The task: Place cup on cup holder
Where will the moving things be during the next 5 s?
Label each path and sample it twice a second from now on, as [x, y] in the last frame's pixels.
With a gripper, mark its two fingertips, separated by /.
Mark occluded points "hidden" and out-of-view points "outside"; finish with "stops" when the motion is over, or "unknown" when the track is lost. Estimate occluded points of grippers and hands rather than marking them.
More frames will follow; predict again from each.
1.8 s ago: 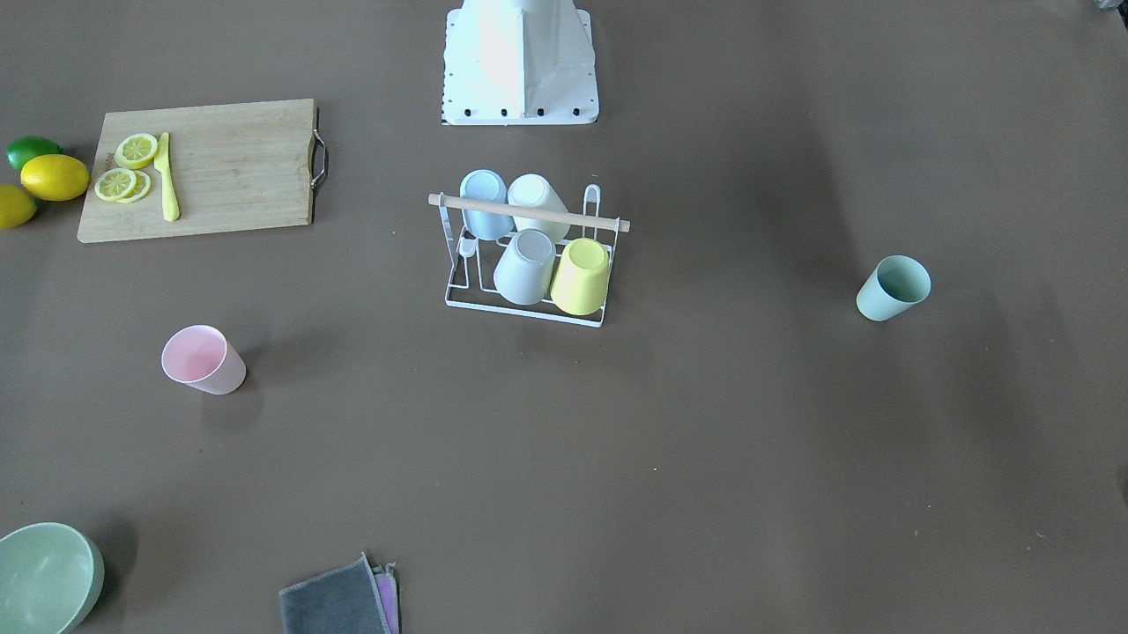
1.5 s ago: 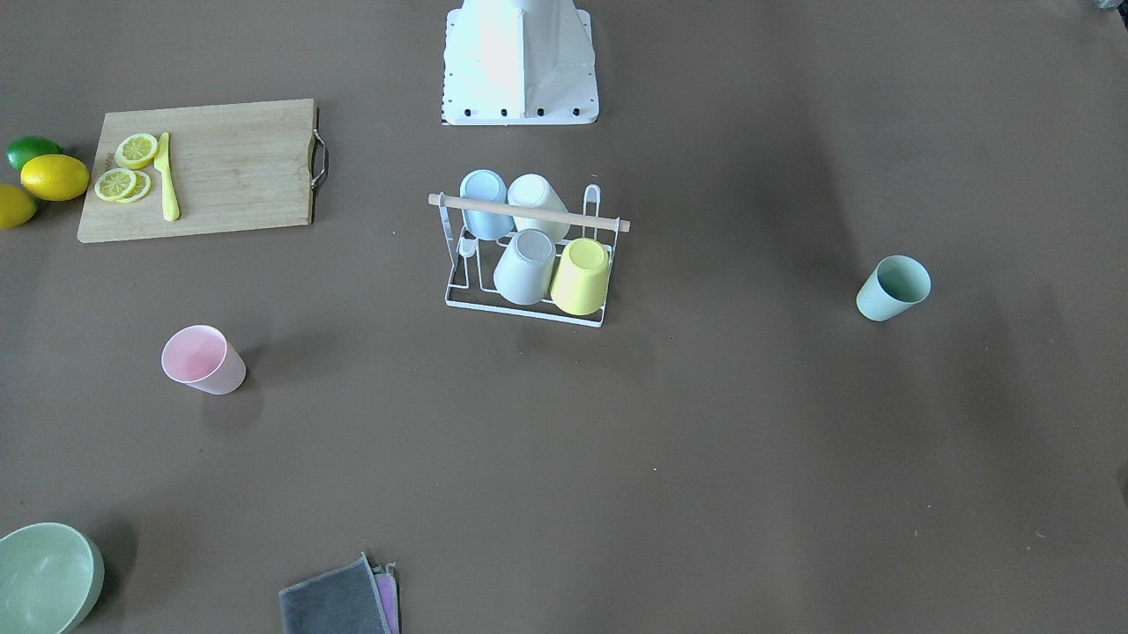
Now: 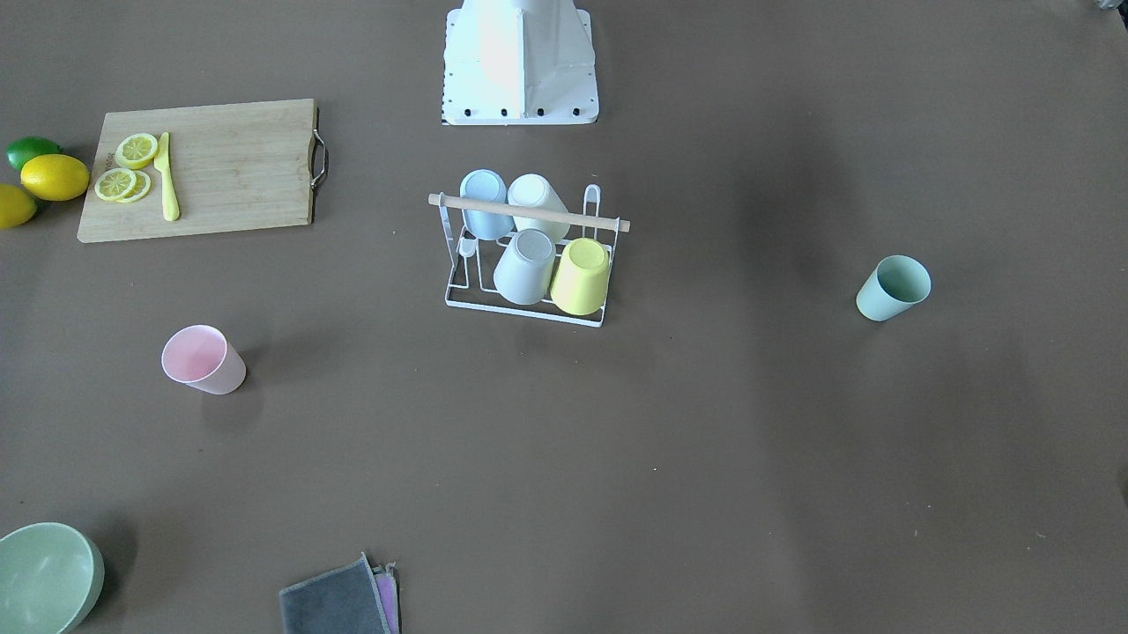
robot's left gripper: outside outside outside/[1099, 255] [1090, 283]/[1016, 280] [1081, 305]/[1003, 302] [1011, 313]/[938, 299] [967, 328]/[904, 302] [935, 332]/[875, 302] [921, 322]/[864, 290] [907, 317]/[854, 283] [905, 320]/[855, 282]
robot's right gripper: outside outside outside outside [70, 375]/outside [124, 434]/[34, 453] [189, 465]/[107, 476] [216, 439]/[136, 449] [225, 416]/[152, 436] [253, 401]/[185, 421] [248, 399]/[180, 421]

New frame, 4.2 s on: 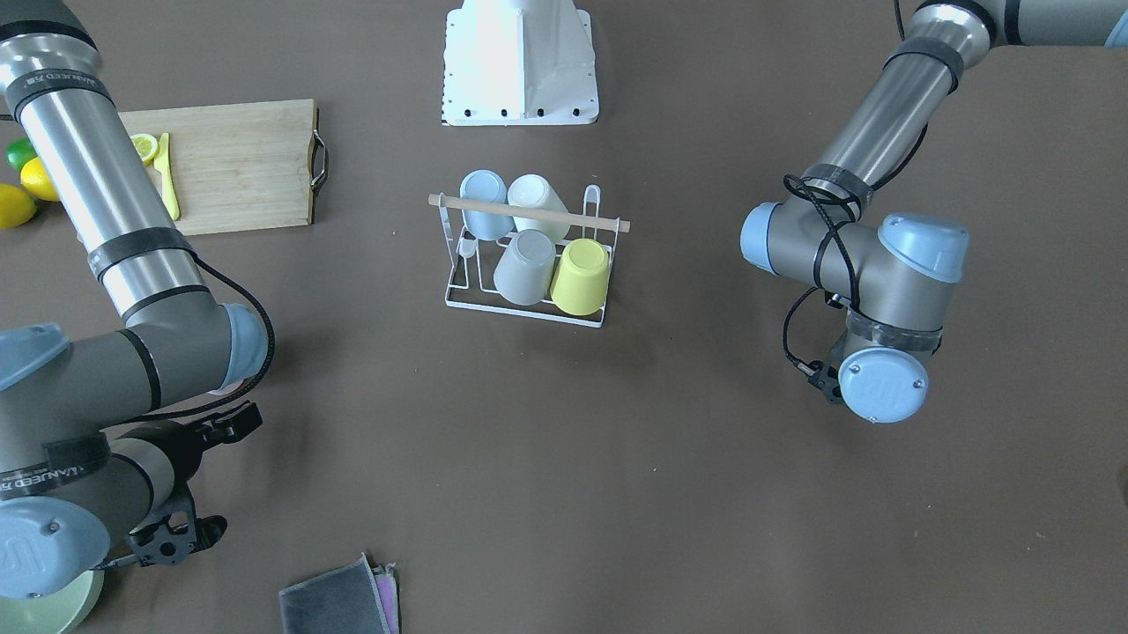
robot's left gripper: [909, 317]/[854, 284] [907, 319]/[855, 283] [901, 318]/[852, 280] [901, 315]/[854, 276] [910, 316]/[866, 273] [912, 308]/[868, 265] [915, 307]/[872, 264] [922, 306]/[879, 262] stops
robot's right gripper: [244, 408]/[174, 428] [251, 399]/[183, 420] [248, 397]/[180, 419] [241, 383]/[172, 408] [236, 372]/[170, 400] [242, 367]/[177, 395] [248, 361]/[184, 389] [243, 359]/[178, 386] stops

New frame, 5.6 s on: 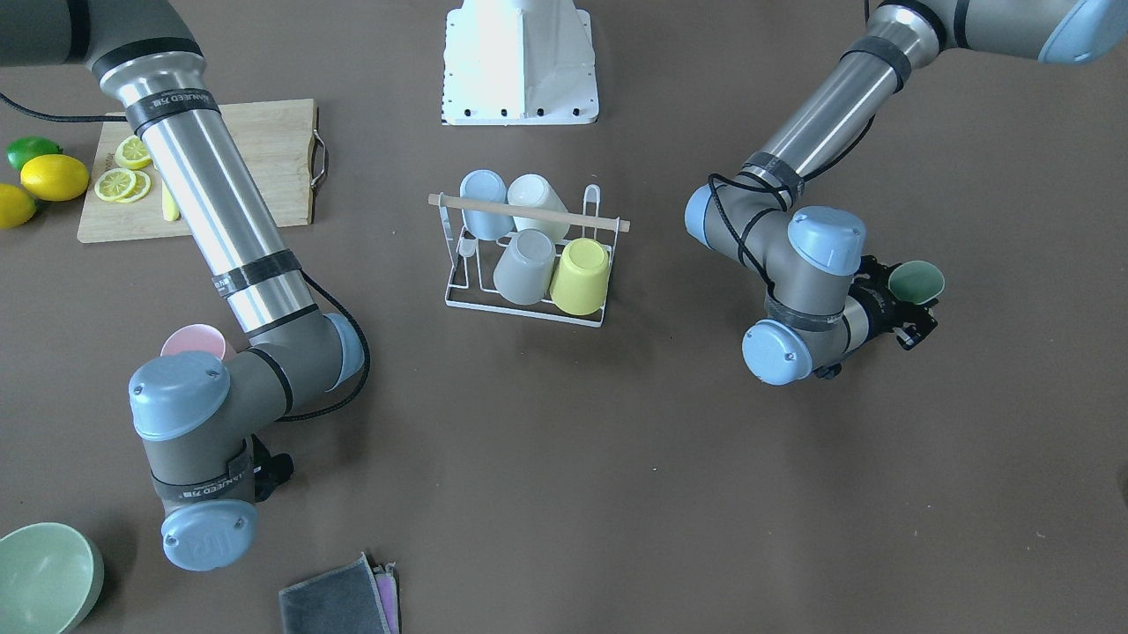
mint green cup: [904, 289] [882, 275] [860, 262] [835, 240] [804, 211] [754, 185] [709, 162] [680, 145] [655, 135] [637, 139] [622, 143]
pink cup: [203, 359] [203, 359] [203, 359] [203, 359] [203, 359] hidden hidden hidden [168, 350] [183, 364] [237, 363]
robot's left gripper: [930, 301]/[900, 269] [939, 293]/[903, 263] [897, 266]/[856, 243] [866, 254]/[823, 229] [821, 240]/[778, 210] [765, 219]/[720, 192] [717, 175]/[672, 154] [688, 155]/[645, 137] [673, 161]/[632, 144] [648, 164]/[606, 145] [629, 166]/[587, 145]
robot's right gripper: [248, 352]/[186, 382] [248, 351]/[186, 381] [247, 351]/[185, 380] [238, 352]/[193, 374] [239, 356]/[194, 379] [240, 372]/[190, 398] [217, 386]/[160, 419] [191, 344]/[129, 384] [214, 344]/[152, 380] [238, 367]/[176, 407] [287, 366]/[229, 412]

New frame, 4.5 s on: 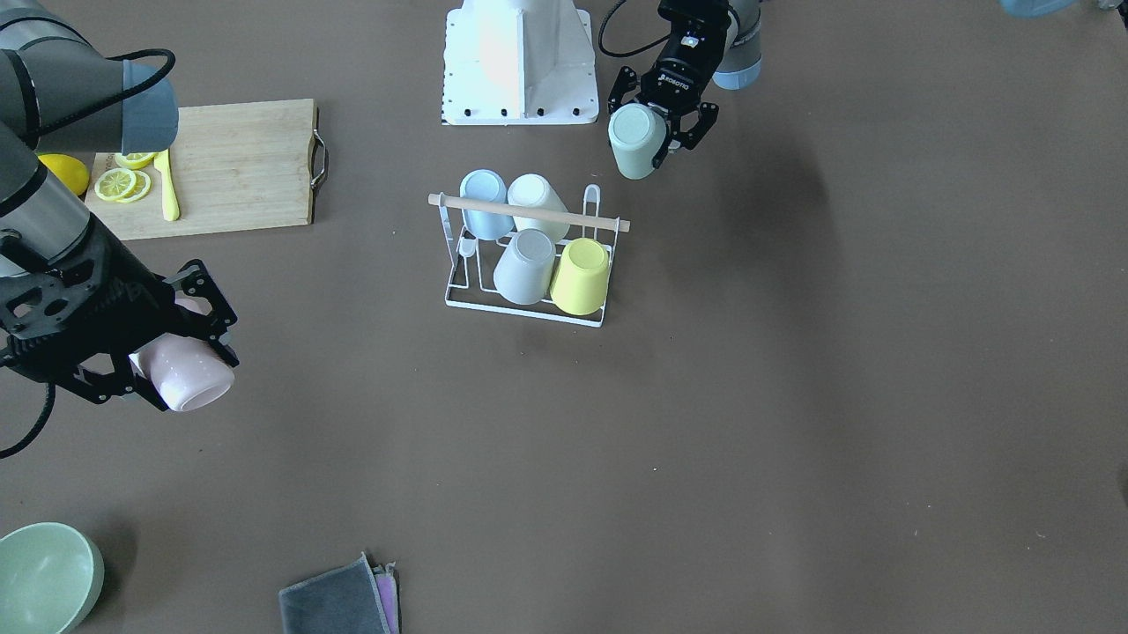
mint green cup: [636, 139] [622, 143] [607, 147] [597, 161] [594, 167] [594, 169] [594, 170] [591, 187] [587, 210] stops
pink cup: [183, 365] [239, 363] [295, 358] [349, 315] [386, 293] [416, 279] [446, 265] [461, 247] [468, 227] [462, 230] [461, 233]
robot's left gripper: [647, 164]/[605, 145] [628, 166]/[586, 145] [625, 174]/[582, 154] [613, 190]/[570, 169] [610, 197]/[569, 177] [610, 197]/[569, 176] [610, 197]/[569, 175] [608, 199]/[567, 177] [619, 200]/[563, 169] [627, 185]/[566, 151] [670, 160]/[600, 132]
robot's right gripper: [239, 367]/[177, 408] [291, 366]/[233, 413] [340, 356]/[289, 406] [382, 306]/[343, 359] [444, 265]/[414, 319] [474, 248]/[447, 302] [487, 243]/[462, 297] [501, 241]/[480, 293] [497, 208]/[482, 260] [491, 209]/[476, 261] [490, 216]/[474, 269]

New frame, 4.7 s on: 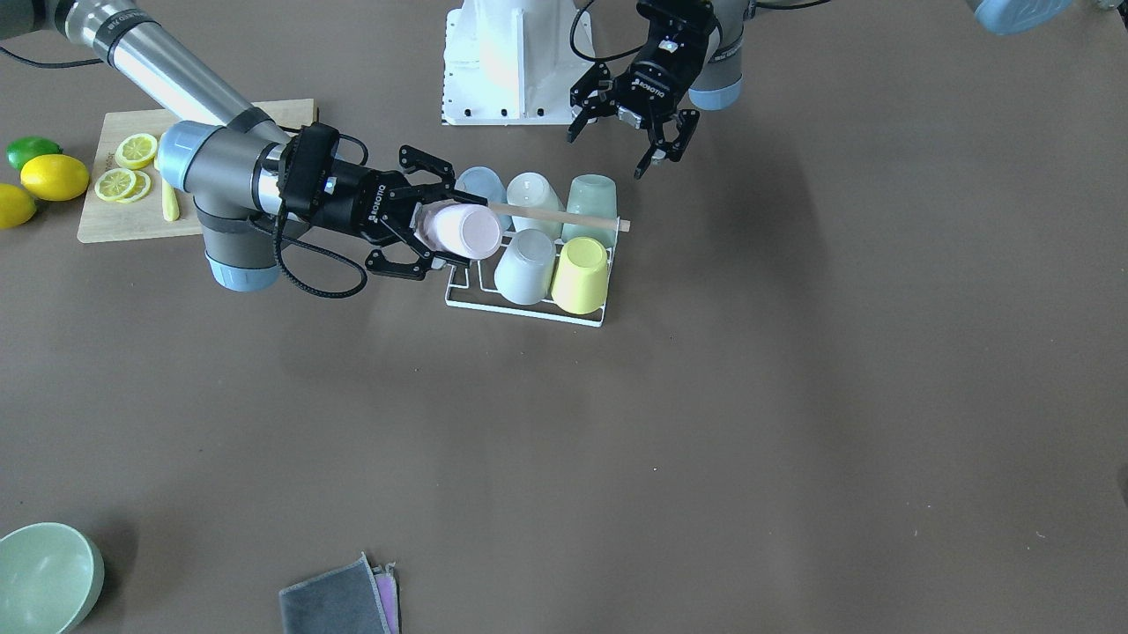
robot's left gripper: [640, 169]/[576, 135] [669, 173]/[599, 143] [712, 241]/[642, 208] [883, 299]/[809, 284] [1101, 305]/[1045, 324] outside outside outside outside outside outside

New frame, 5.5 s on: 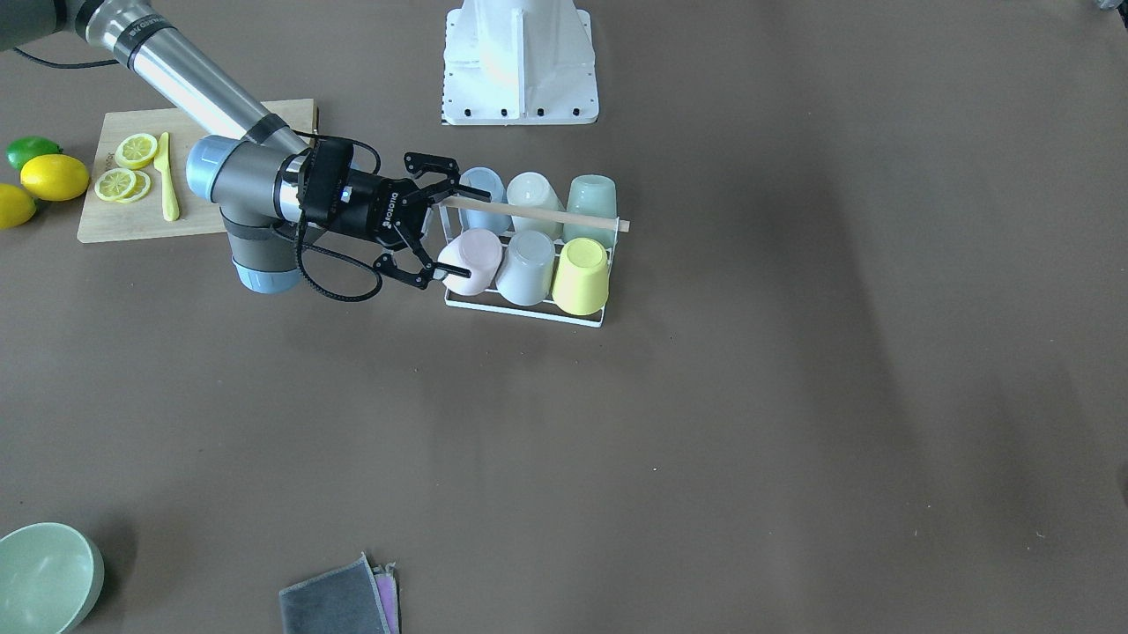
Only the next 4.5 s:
robot's right gripper: [493, 205]/[474, 274] [487, 207]/[466, 279] [457, 278]/[416, 353] [406, 401]/[329, 462] [296, 413]/[207, 441] [159, 333]/[71, 345] outside outside outside outside

